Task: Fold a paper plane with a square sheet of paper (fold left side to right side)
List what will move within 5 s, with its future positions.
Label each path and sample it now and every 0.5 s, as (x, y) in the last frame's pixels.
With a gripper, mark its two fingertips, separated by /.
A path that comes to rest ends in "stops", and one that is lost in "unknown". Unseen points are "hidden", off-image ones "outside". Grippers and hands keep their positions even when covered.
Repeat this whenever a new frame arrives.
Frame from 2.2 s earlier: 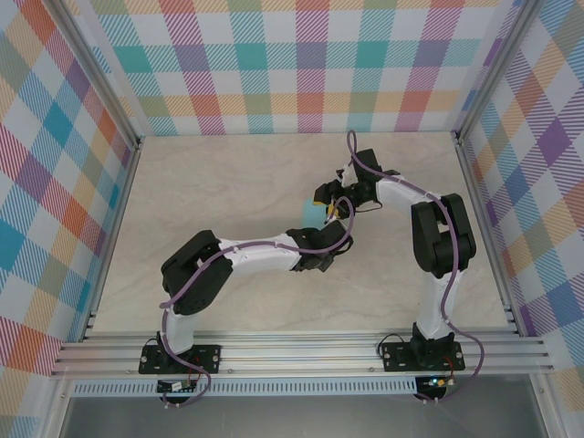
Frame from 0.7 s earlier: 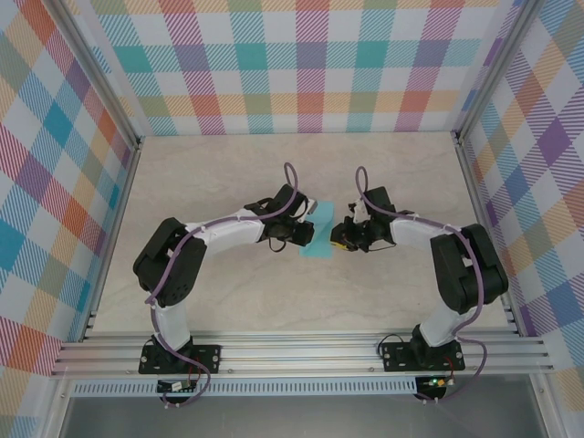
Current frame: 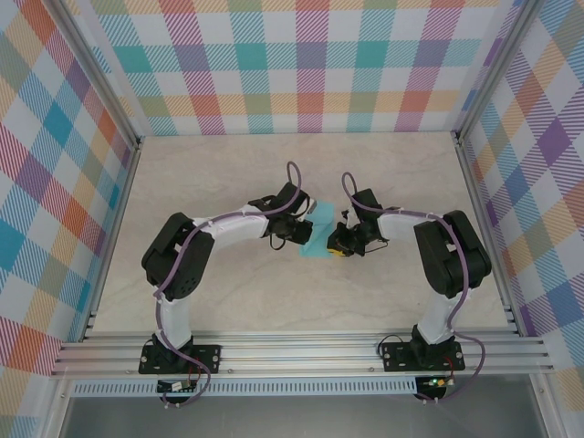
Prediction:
robot's left gripper: (305, 234)/(306, 235) (304, 232)/(306, 233) (304, 233)/(305, 234) (304, 233)/(305, 234) (304, 234)/(305, 235) (304, 234)/(305, 235) (304, 234)/(305, 234) (304, 234)/(305, 234) (301, 232)/(307, 235) (306, 232)/(315, 235) (306, 247)/(313, 249)
robot's right gripper: (327, 250)/(329, 251) (327, 250)/(329, 251) (327, 250)/(329, 251) (327, 250)/(329, 251) (326, 249)/(329, 250) (322, 227)/(323, 228) (313, 228)/(314, 229) (316, 232)/(317, 233) stops

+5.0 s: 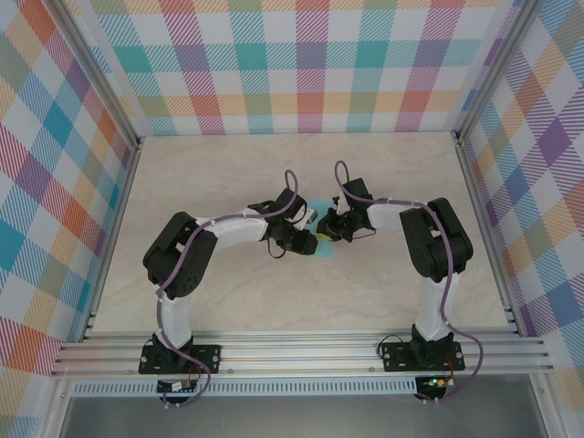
robot's left gripper: (306, 247)/(313, 249) (303, 251)/(309, 253) (295, 258)/(300, 259) (304, 247)/(310, 248) (303, 251)/(306, 252) (303, 252)/(305, 252) (303, 251)/(305, 252) (303, 252)/(305, 252) (303, 251)/(305, 252) (301, 252)/(305, 253) (285, 256)/(297, 258)
robot's right gripper: (317, 234)/(318, 235) (317, 234)/(318, 235) (316, 235)/(317, 235) (316, 235)/(317, 235) (317, 236)/(317, 236) (310, 244)/(310, 244) (310, 246)/(310, 246) (319, 240)/(319, 240) (330, 232)/(330, 232) (333, 230)/(333, 230) (332, 227)/(337, 229)

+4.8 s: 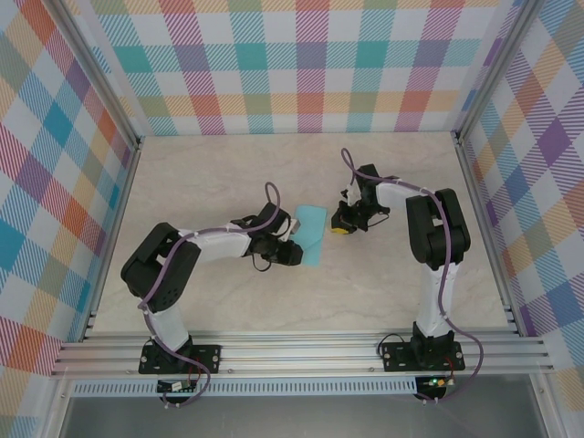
light blue paper sheet: (308, 235) (306, 235) (309, 210) (313, 185) (313, 163) (303, 155) (300, 159) (296, 181) (284, 211) (291, 229) (294, 232)
robot's left gripper: (291, 257)/(299, 258) (276, 241)/(291, 242) (272, 237)/(288, 235) (264, 226)/(286, 223) (266, 178)/(286, 178) (288, 167)/(294, 166) (290, 165)/(290, 165) (289, 191)/(289, 191) (281, 216)/(281, 216) (297, 235)/(304, 238) (288, 218)/(312, 219)
robot's right gripper: (333, 230)/(333, 230) (329, 222)/(338, 227) (310, 233)/(318, 239) (312, 224)/(312, 224) (323, 163)/(323, 163) (316, 162)/(316, 162) (316, 162)/(316, 162) (342, 172)/(364, 174) (381, 205)/(415, 209) (383, 208)/(418, 213) (347, 210)/(376, 216)

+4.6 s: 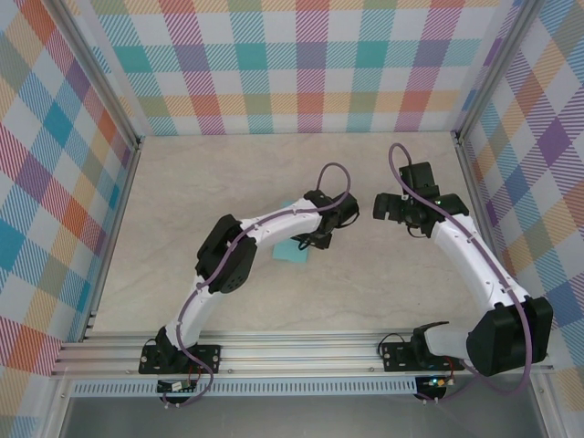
robot's left gripper: (298, 235)/(312, 240) (273, 211)/(297, 209) (275, 226)/(290, 219) (284, 228)/(290, 225) (286, 229)/(287, 229) (286, 231)/(286, 231) (286, 232)/(286, 232) (286, 233)/(286, 233) (286, 233)/(286, 233) (286, 233)/(286, 233) (280, 238)/(285, 235)
robot's right gripper: (382, 208)/(417, 213) (331, 211)/(358, 217) (292, 202)/(311, 211) (291, 203)/(310, 213) (297, 231)/(317, 225) (283, 276)/(299, 252) (276, 262)/(285, 244) (279, 250)/(279, 250) (282, 264)/(290, 251) (277, 261)/(281, 254) (280, 257)/(280, 257)

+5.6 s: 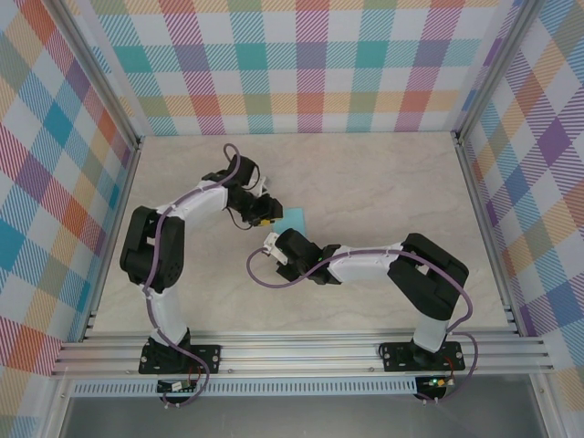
robot's left gripper: (275, 222)/(282, 219) (290, 223)/(295, 221) stops
robot's right gripper: (282, 259)/(282, 259) (283, 260)/(283, 260) (283, 254)/(283, 254) (292, 248)/(292, 248) (296, 246)/(296, 246) stops

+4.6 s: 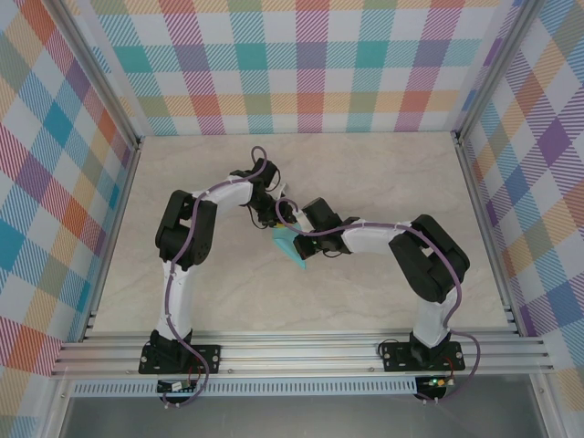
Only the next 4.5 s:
robot's left gripper: (290, 226)/(294, 225) (290, 226)/(294, 225) (290, 226)/(294, 225) (290, 226)/(294, 225) (286, 224)/(294, 223) (275, 219)/(278, 218) (284, 239)/(287, 237) (284, 246)/(287, 245) stops

